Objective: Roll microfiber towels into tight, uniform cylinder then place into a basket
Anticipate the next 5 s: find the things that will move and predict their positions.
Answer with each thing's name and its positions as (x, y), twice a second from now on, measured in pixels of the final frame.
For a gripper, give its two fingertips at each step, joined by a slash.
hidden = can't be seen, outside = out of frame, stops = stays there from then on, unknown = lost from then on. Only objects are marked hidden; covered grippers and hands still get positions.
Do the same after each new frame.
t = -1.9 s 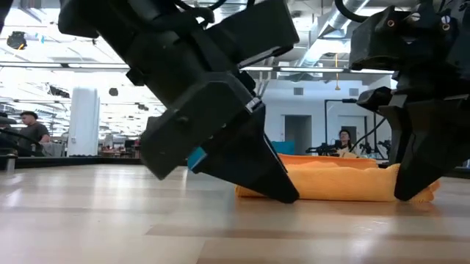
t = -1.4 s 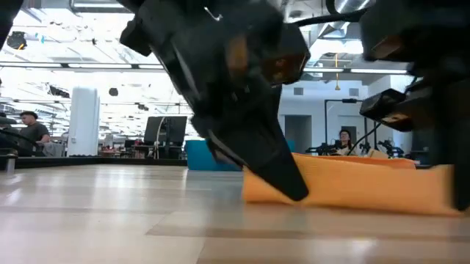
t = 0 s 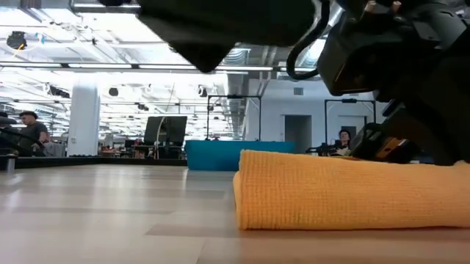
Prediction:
orange microfiber towel: (367, 191) (367, 192) (370, 192) (371, 190) (368, 188) (364, 187) (359, 186) (350, 187) (338, 185) (332, 181) (343, 180)
robot's left gripper: (326, 28)/(326, 28) (329, 153)/(329, 153) (318, 208)/(318, 208) (296, 218)/(296, 218) (303, 213)/(303, 213) (302, 213)/(302, 213) (302, 213)/(302, 213) (303, 214)/(303, 214) (300, 201)/(300, 201) (286, 124)/(286, 124) (303, 141)/(313, 149)
robot's right gripper: outside outside outside outside outside/(467, 122) outside outside/(450, 165) (446, 222)/(412, 202) (409, 215)/(404, 211) (411, 190)/(411, 190) (400, 185)/(399, 185)

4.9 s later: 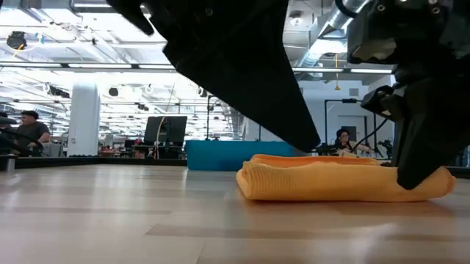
orange microfiber towel: (342, 180) (347, 180) (367, 181) (363, 182) (359, 184) (355, 185) (354, 184) (354, 193) (353, 189) (352, 184) (350, 183)
robot's left gripper: (301, 137)/(311, 142) (292, 176)/(299, 197) (278, 198)/(279, 202) (320, 163)/(323, 157) (292, 154)/(314, 62) (244, 51)/(240, 7) (329, 128)/(331, 127) (289, 194)/(289, 195) (271, 197)/(272, 198) (267, 198)/(267, 199) (266, 199)/(266, 200)
robot's right gripper: (402, 185)/(400, 184) (404, 186)/(403, 186) (448, 194)/(445, 194) outside outside outside (464, 179)/(463, 181) (466, 179)/(464, 182) (466, 175)/(452, 193) (431, 108)/(412, 137) outside

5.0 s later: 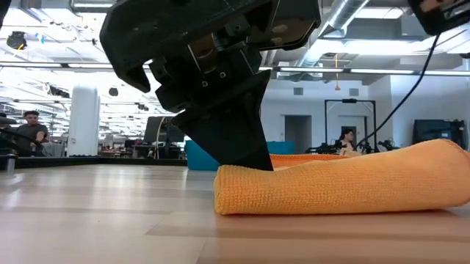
orange microfiber towel: (350, 183) (349, 184) (342, 183) (331, 180) (325, 179) (325, 179) (324, 182) (323, 184) (322, 184) (321, 183) (330, 182)
robot's left gripper: (266, 199)/(266, 200) (265, 199)/(265, 200) (265, 200)/(265, 200) (261, 159)/(261, 160) (279, 70)/(280, 70) (288, 98)/(289, 98) (281, 165)/(282, 166) (274, 194)/(276, 198) (298, 164)/(301, 172) (265, 152)/(263, 167) (241, 194)/(240, 206)
robot's right gripper: outside (453, 139)/(394, 129) (421, 215)/(380, 193) (395, 223)/(378, 214) (389, 221)/(379, 216) (389, 221)/(379, 216) (388, 220)/(378, 215) (386, 220)/(376, 215) (386, 220)/(376, 215) (391, 222)/(380, 217) (395, 226)/(384, 221)

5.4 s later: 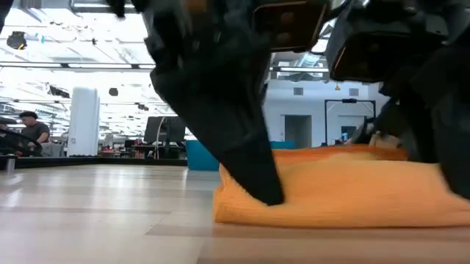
orange microfiber towel: (352, 189) (375, 205) (369, 200) (363, 194) (360, 191) (354, 202) (354, 194) (351, 188) (348, 186) (344, 185) (338, 184)
robot's left gripper: (240, 224)/(240, 224) (245, 183)/(246, 173) (226, 218)/(222, 198) (207, 114)/(201, 97) (342, 99)/(354, 90) (287, 204)/(294, 212) (271, 211)/(278, 217) stops
robot's right gripper: outside outside outside outside/(465, 253) (466, 243)/(461, 252) (458, 240)/(453, 249) (468, 211)/(450, 231) outside/(459, 149) outside outside/(434, 128) (440, 224)/(386, 194)

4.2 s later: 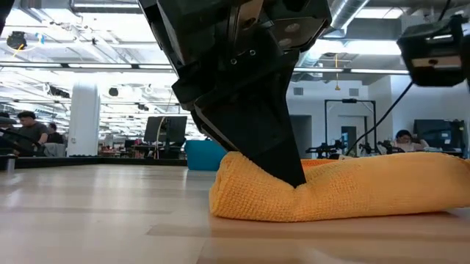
orange microfiber towel: (348, 186) (342, 185) (336, 184) (327, 182) (319, 180) (320, 183) (337, 188) (339, 191) (328, 184) (323, 178) (323, 180)
robot's left gripper: (272, 209)/(280, 215) (271, 208)/(280, 216) (273, 204)/(281, 212) (247, 102)/(248, 108) (246, 129)/(243, 142) (235, 186)/(230, 205) (224, 221)/(224, 221) (183, 226)/(177, 209) (173, 178)/(166, 173) (215, 84)/(211, 76) (281, 139)/(281, 138)
robot's right gripper: outside outside/(408, 139) (428, 233)/(383, 206) (405, 233)/(376, 215) (391, 228)/(367, 214) (389, 227)/(367, 214) outside outside (406, 198)/(404, 204) (397, 200)/(395, 205) (394, 201)/(392, 206)

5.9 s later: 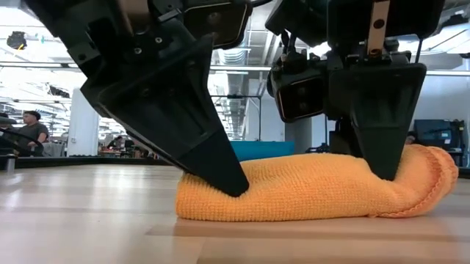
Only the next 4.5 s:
orange microfiber towel: (318, 186) (314, 183) (311, 179) (306, 177) (301, 177) (288, 175) (274, 173) (271, 171) (279, 170) (270, 123)
robot's left gripper: (219, 216)/(221, 217) (220, 224)/(221, 224) (223, 221)/(224, 221) (223, 220)/(224, 220) (222, 220)/(223, 221) (222, 220)/(223, 220) (220, 196)/(220, 197) (122, 124)/(122, 124) (80, 7)/(79, 5) outside
robot's right gripper: (392, 196)/(386, 212) (418, 157)/(403, 183) (422, 54)/(382, 78) (426, 122)/(366, 108) (373, 189)/(319, 155) (329, 185)/(298, 160) (316, 201)/(296, 187) (313, 203)/(302, 196) (309, 197)/(307, 196) (291, 131)/(290, 131)

